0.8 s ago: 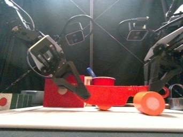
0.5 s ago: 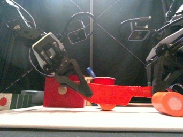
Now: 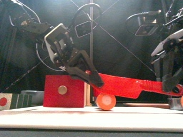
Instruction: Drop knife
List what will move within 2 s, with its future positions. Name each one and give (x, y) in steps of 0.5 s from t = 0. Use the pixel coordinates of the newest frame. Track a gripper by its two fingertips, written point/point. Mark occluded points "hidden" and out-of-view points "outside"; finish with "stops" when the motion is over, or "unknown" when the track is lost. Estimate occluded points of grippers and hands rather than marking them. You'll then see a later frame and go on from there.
red plastic knife: (130, 86) (149, 59) (165, 58) (167, 73) (170, 93)
left gripper: (102, 86)/(99, 84) (122, 54)/(118, 54) (125, 34)/(121, 41) (115, 33)/(113, 44) (109, 37)/(108, 47)

